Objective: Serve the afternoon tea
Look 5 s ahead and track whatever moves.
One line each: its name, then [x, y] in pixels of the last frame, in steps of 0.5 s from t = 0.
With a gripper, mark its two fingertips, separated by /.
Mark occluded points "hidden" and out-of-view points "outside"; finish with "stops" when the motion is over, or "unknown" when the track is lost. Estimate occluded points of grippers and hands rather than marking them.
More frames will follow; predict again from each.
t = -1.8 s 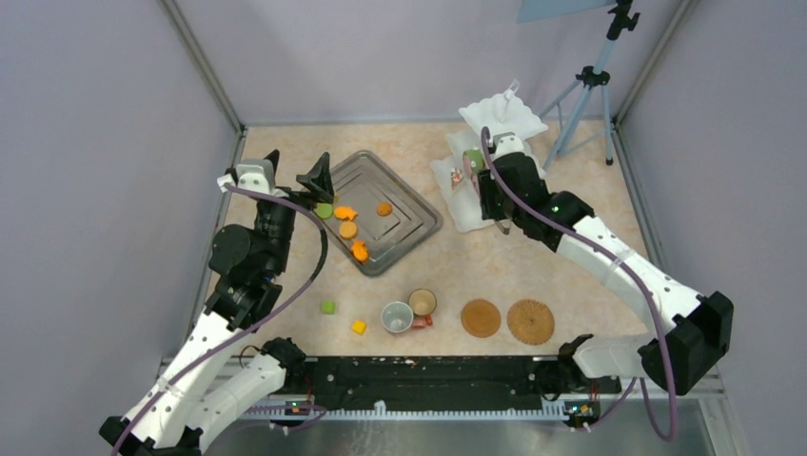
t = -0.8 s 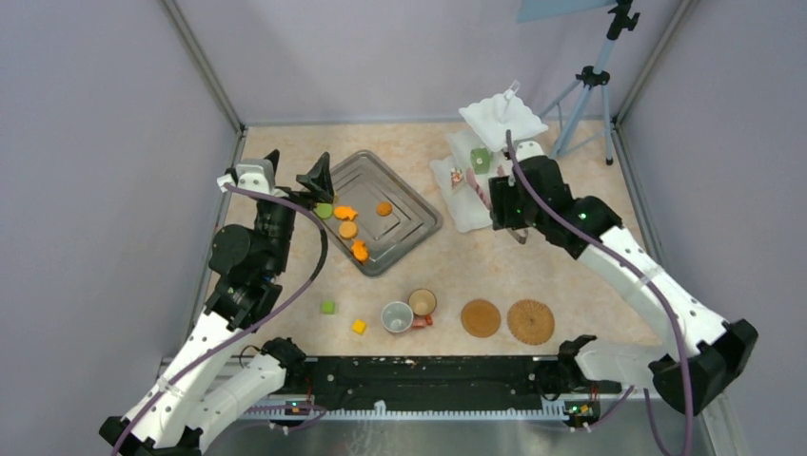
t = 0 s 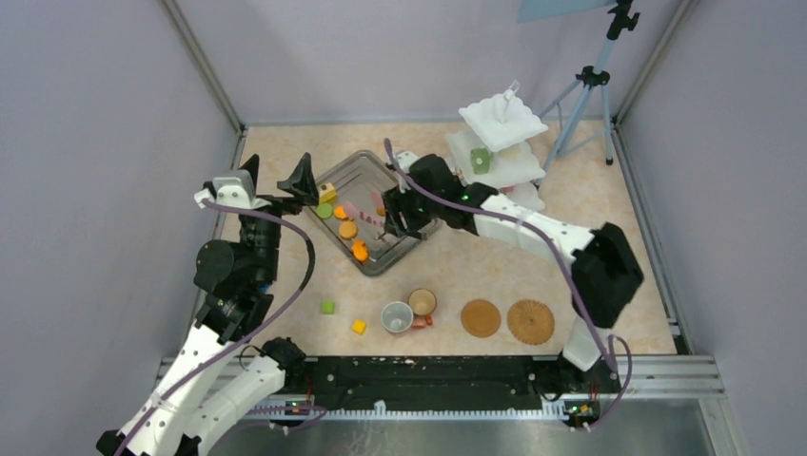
pink tongs: [383, 219] [368, 213] [358, 209] [356, 209] [375, 196] [444, 199] [510, 202] [525, 194] [518, 190] [508, 198] [483, 213]
yellow cake slice: [327, 193] [327, 193] [327, 192] [328, 191] [349, 178] [426, 176] [499, 177] [517, 172] [509, 170] stops
robot's left gripper: [259, 155]/[308, 153] [255, 155]/[303, 152] [253, 155]/[302, 152] [252, 154]/[301, 150] [254, 153]/[302, 150] [266, 151]/[313, 149] [276, 151]/[322, 150] stops
robot's right gripper: [386, 229]/[403, 218] [361, 213]/[373, 195] [355, 208]/[365, 189] [354, 209]/[362, 194] [367, 206]/[375, 195] [433, 200]/[448, 190] [514, 215]/[532, 212] [523, 201]/[541, 200] [514, 197]/[537, 195] [521, 203]/[549, 201] [497, 218]/[521, 212]

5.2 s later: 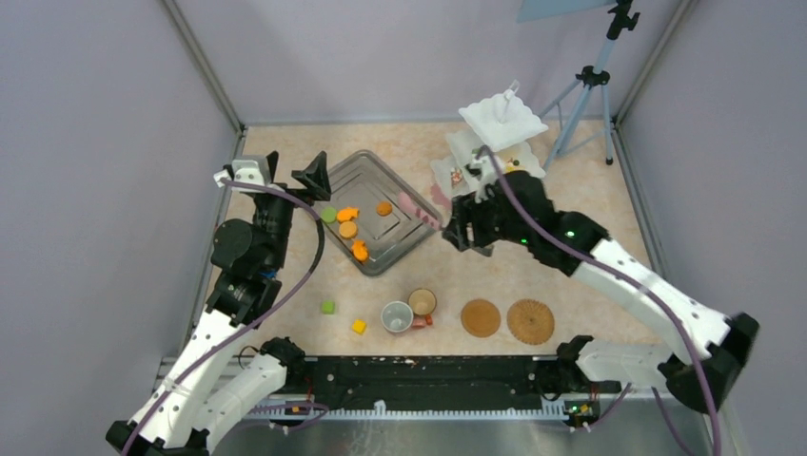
pink tongs: [443, 220] [388, 246] [378, 254] [387, 257] [392, 257] [414, 214] [500, 145] [514, 155] [503, 156] [509, 144] [417, 173]
orange fish-shaped pastry: [359, 251] [359, 251] [360, 250] [371, 243] [377, 242] [394, 184] [487, 100] [506, 121] [493, 125] stops
robot's right gripper: [444, 233]/[465, 223] [387, 256]/[408, 249] [376, 264]/[393, 258] [385, 270]/[399, 263] [392, 270]/[405, 263] [403, 230]/[417, 223] [490, 156]/[508, 153] [511, 162]/[528, 161] [501, 165]/[516, 163] [503, 154]/[528, 151] [424, 167]/[446, 159]

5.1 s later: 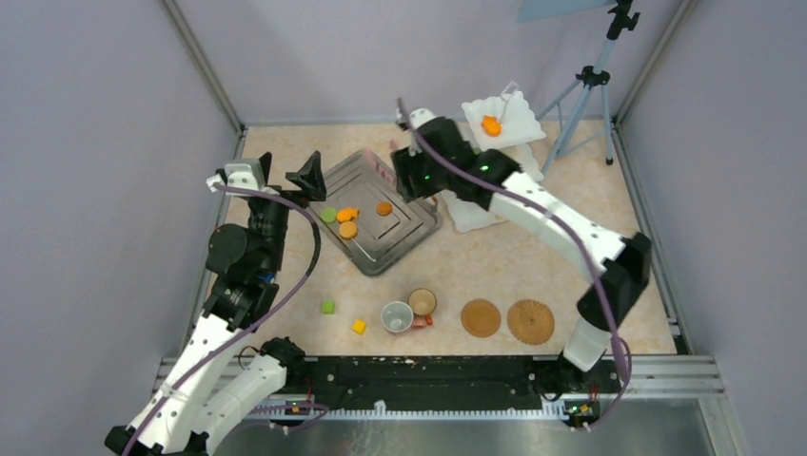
pink tongs: [402, 178] [398, 218] [398, 223] [398, 225] [398, 228] [411, 191] [518, 161] [528, 161] [521, 153] [468, 168] [368, 218]
brown round cookie: [383, 208] [383, 208] [383, 208] [383, 208] [383, 209] [392, 162] [509, 117] [521, 124] [516, 130] stops
robot's right gripper: [400, 188]/[420, 179] [397, 223]/[415, 212] [398, 229]/[415, 220] [399, 231]/[414, 222] [401, 235]/[414, 228] [407, 205]/[421, 198] [516, 171]/[534, 169] [524, 173]/[541, 172] [524, 165]/[549, 163] [438, 179]/[459, 169] [373, 228]/[388, 214]

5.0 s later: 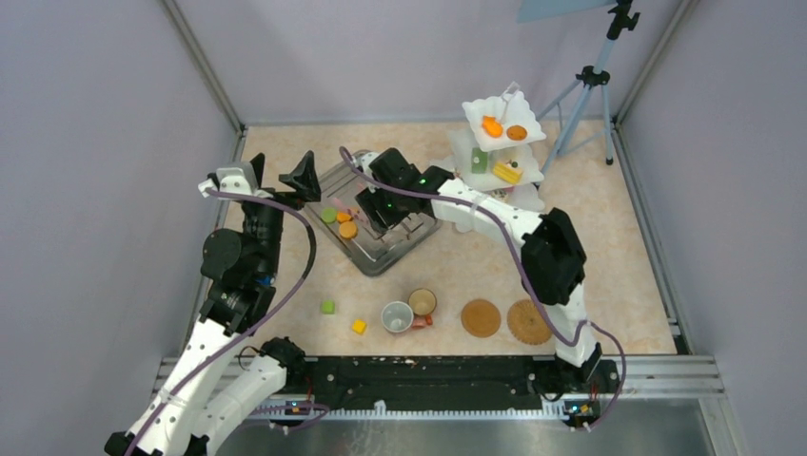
pink tongs: [368, 218] [364, 227] [366, 228] [375, 226] [424, 153] [478, 146] [489, 146] [491, 155] [493, 204] [505, 261] [514, 286]
orange fish-shaped pastry: [347, 214] [345, 215] [347, 213] [357, 207] [398, 110] [464, 101] [478, 104] hidden [473, 115] stops
robot's right gripper: [374, 228]/[390, 215] [367, 238]/[381, 223] [374, 238]/[386, 224] [384, 232]/[386, 229] [430, 165]/[433, 164] [490, 151]/[493, 150] [490, 150]/[500, 148] [480, 145]/[502, 140] [473, 173]/[501, 165] [489, 233]/[517, 230] [505, 252]/[526, 255]

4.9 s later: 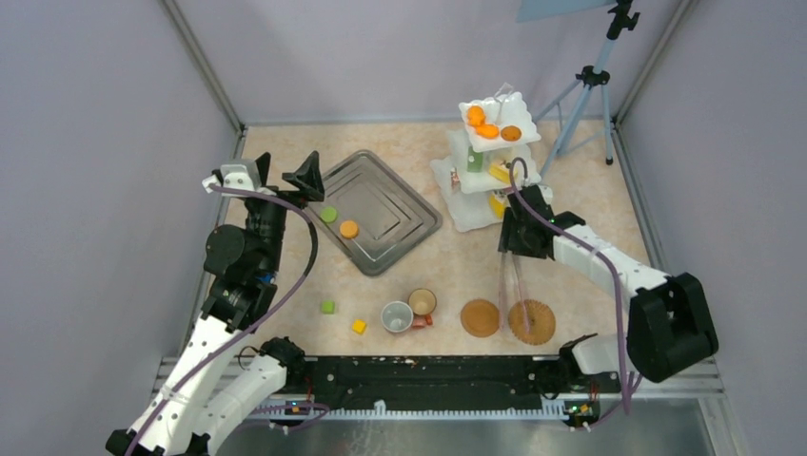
pink tongs: [513, 286] [517, 288] [518, 290] [520, 290] [510, 286] [493, 260] [472, 252] stops
round woven coaster: [480, 317] [480, 317] [480, 317] [480, 317] [451, 310] stops
robot's right gripper: [506, 248]/[528, 251] [507, 258]/[519, 259] [506, 257]/[521, 258] [514, 260]/[521, 260] [524, 260]/[525, 260] [528, 263]/[528, 264] [502, 248]/[507, 282] [497, 228]/[533, 218] [501, 244]/[524, 218] [488, 260]/[502, 235] [478, 266]/[489, 239]

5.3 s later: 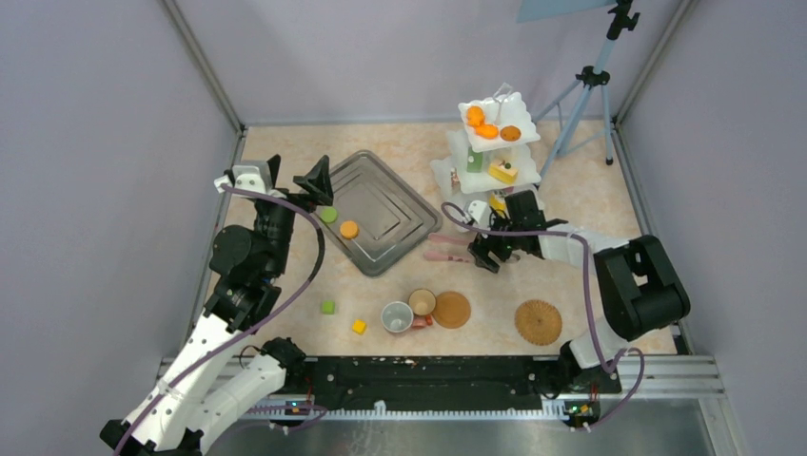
pink tongs: [472, 252] [472, 252] [472, 250] [467, 248] [443, 238] [407, 229] [387, 234] [379, 237] [372, 238] stops
robot's right gripper: [477, 263]/[488, 240] [476, 262]/[493, 236] [476, 264]/[487, 243] [480, 262]/[486, 251] [450, 260]/[457, 254] [406, 235]/[416, 233] [384, 246]/[396, 243] [377, 250]/[390, 244] [374, 245]/[387, 239] [377, 243]/[390, 237] [364, 237]/[379, 229]

